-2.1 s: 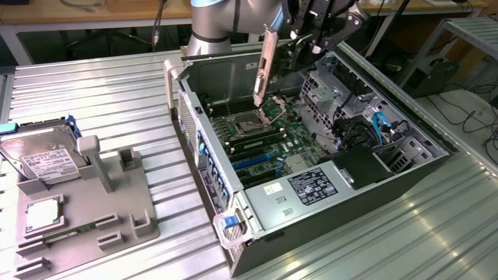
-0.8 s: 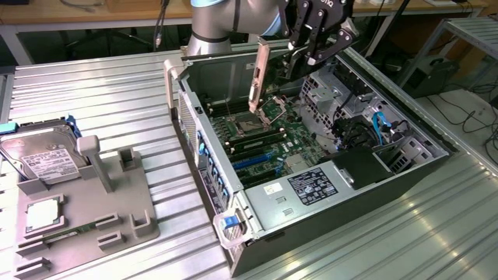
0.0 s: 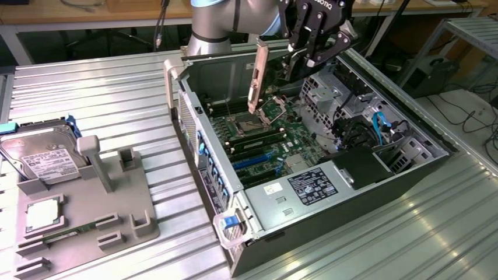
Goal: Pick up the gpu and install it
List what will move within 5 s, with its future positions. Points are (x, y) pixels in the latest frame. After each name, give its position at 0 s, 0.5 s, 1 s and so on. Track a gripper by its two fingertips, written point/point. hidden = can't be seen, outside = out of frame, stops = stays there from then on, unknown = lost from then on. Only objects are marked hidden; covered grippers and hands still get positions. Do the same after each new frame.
gripper: (294, 69)/(302, 75) (294, 70)/(302, 76) (294, 71)/(301, 77) (294, 71)/(301, 78) (294, 72)/(301, 78) (294, 72)/(300, 79) (294, 73)/(300, 80) (293, 75)/(299, 82) (293, 77)/(299, 84) stops

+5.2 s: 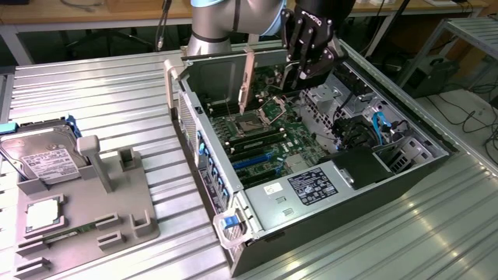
green graphics card with metal bracket: (279, 81) (279, 82) (279, 83) (279, 84) (279, 85) (278, 86) (278, 87) (278, 89) (277, 90) (276, 92) (275, 95)
gripper: (291, 80)/(297, 87) (290, 81)/(296, 88) (290, 82)/(296, 89) (290, 82)/(296, 89) (290, 83)/(295, 90) (288, 85)/(294, 92) (288, 86)/(294, 93) (288, 88)/(293, 95) (287, 90)/(293, 97) (286, 93)/(291, 100) (286, 95)/(291, 102)

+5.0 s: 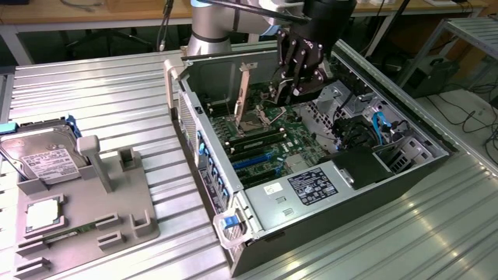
green graphics card with metal bracket: (275, 95) (274, 99) (272, 103) (271, 107) (268, 109) (266, 112) (265, 114) (264, 116) (263, 120) (260, 125) (259, 130)
gripper: (286, 95)/(291, 102) (284, 99)/(289, 106) (281, 102)/(286, 109) (280, 106)/(284, 113) (276, 106)/(281, 113) (275, 110)/(280, 116) (273, 113)/(278, 120) (273, 115)/(277, 122) (272, 117)/(276, 124) (269, 123)/(273, 129) (268, 129)/(272, 135)

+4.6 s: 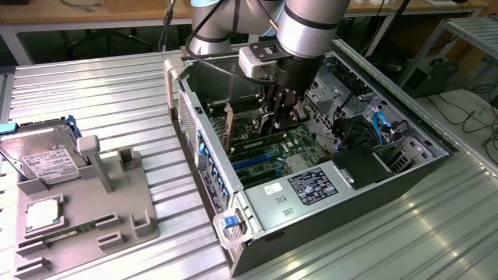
green graphics card with metal bracket: (260, 126) (258, 131) (257, 136) (255, 140) (254, 144) (252, 146) (251, 149) (250, 151) (249, 152) stops
gripper: (269, 125)/(273, 132) (267, 129)/(271, 136) (265, 133)/(269, 140) (263, 138)/(267, 145) (261, 142)/(265, 149) (260, 143)/(264, 150) (259, 145)/(262, 152) (257, 147)/(261, 153) (256, 149)/(259, 155) stops

